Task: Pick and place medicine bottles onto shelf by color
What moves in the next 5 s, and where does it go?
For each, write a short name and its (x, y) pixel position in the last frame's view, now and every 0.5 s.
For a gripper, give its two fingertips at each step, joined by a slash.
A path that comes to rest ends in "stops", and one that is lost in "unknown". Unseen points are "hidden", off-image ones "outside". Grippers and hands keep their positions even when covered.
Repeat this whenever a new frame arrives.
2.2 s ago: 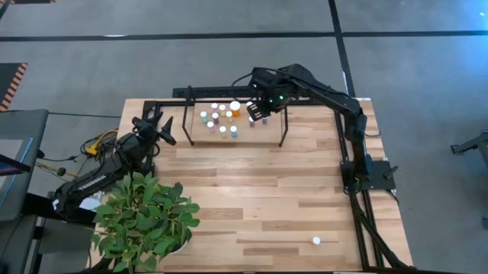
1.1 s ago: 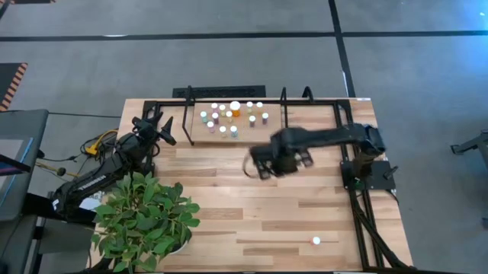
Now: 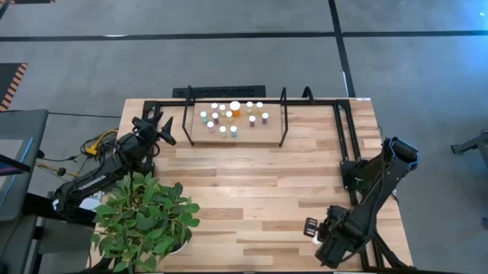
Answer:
pink bottle with white cap: (315, 241) (315, 241) hidden hidden hidden hidden (291, 207) (280, 192) (265, 168) (262, 154) (259, 140)
robot's right gripper: (326, 239)/(332, 241) (315, 237)/(330, 242) (308, 239)/(323, 242) (309, 240)/(323, 242) (310, 243)/(317, 243) (308, 240)/(315, 241) (292, 224)/(298, 223) (278, 192)/(284, 192) (258, 169)/(264, 168) (251, 153)/(258, 152) (255, 142)/(261, 140)

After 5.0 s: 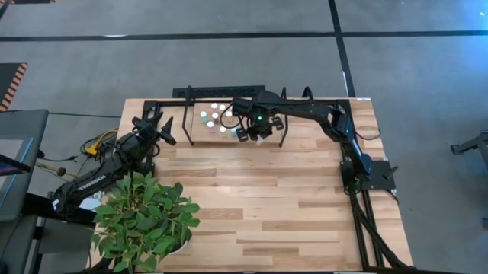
robot's right gripper: (255, 142)/(261, 140) (258, 137)/(263, 134) (259, 133)/(264, 129) (259, 135)/(264, 131) (256, 134)/(261, 129) (255, 131)/(265, 124) (255, 115)/(265, 109) (274, 120)/(284, 115) (294, 137)/(299, 131) (308, 155)/(308, 147) (306, 162)/(305, 154)

